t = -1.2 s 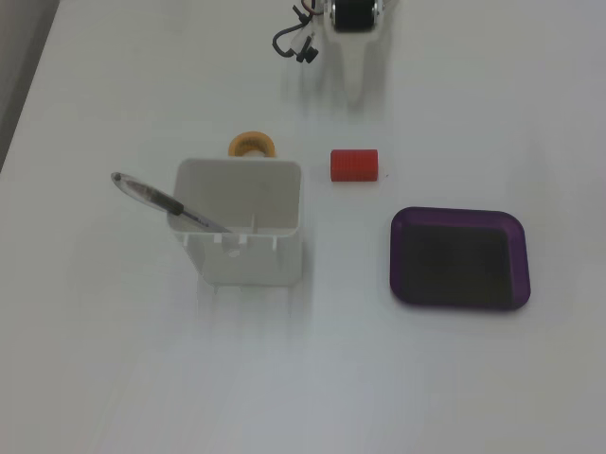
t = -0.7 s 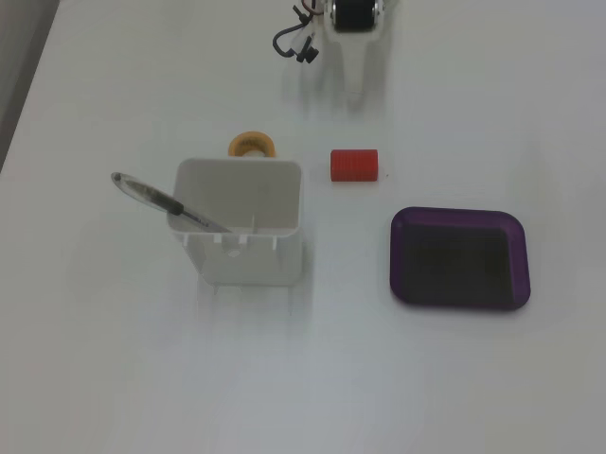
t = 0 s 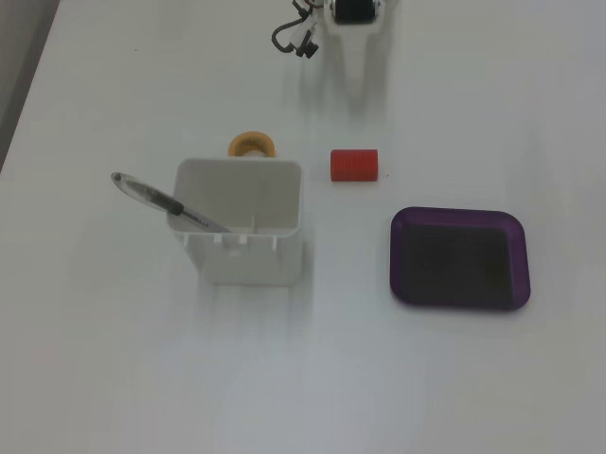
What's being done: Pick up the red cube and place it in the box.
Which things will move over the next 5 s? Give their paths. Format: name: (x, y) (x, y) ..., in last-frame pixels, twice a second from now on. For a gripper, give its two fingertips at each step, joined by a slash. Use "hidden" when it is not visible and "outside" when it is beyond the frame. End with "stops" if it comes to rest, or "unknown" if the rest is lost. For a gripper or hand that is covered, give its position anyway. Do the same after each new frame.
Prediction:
red block: (354, 166) (354, 166) (354, 166) (356, 164) (365, 157) (374, 149) (461, 133) (503, 142) (479, 191) (454, 239) (449, 249)
gripper: (355, 85)/(355, 85) (362, 82)/(362, 82) (378, 133)/(387, 152) (350, 155)/(353, 179) (350, 156)/(353, 180) (370, 151)/(372, 156) (474, 103)/(481, 105) (497, 191)/(504, 192) (448, 242)/(453, 246) (448, 236)/(456, 243) (450, 209)/(461, 219)

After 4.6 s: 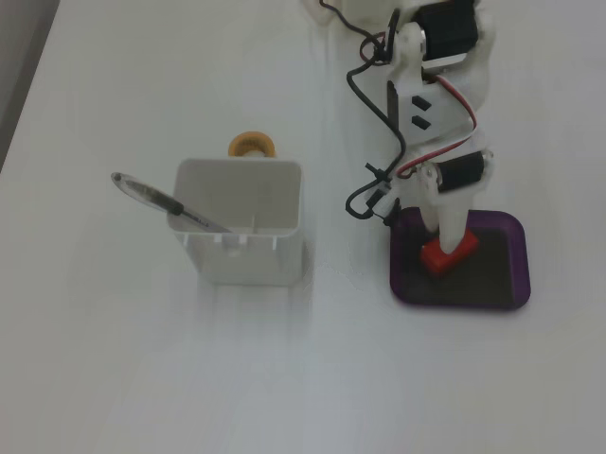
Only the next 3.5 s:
gripper: (444, 235)/(453, 243) (456, 188)/(473, 201) (429, 70)/(445, 86) (355, 56)/(359, 68) (351, 74)/(355, 78) (350, 90)/(354, 99) (351, 88)/(351, 89) (352, 88)/(352, 89)

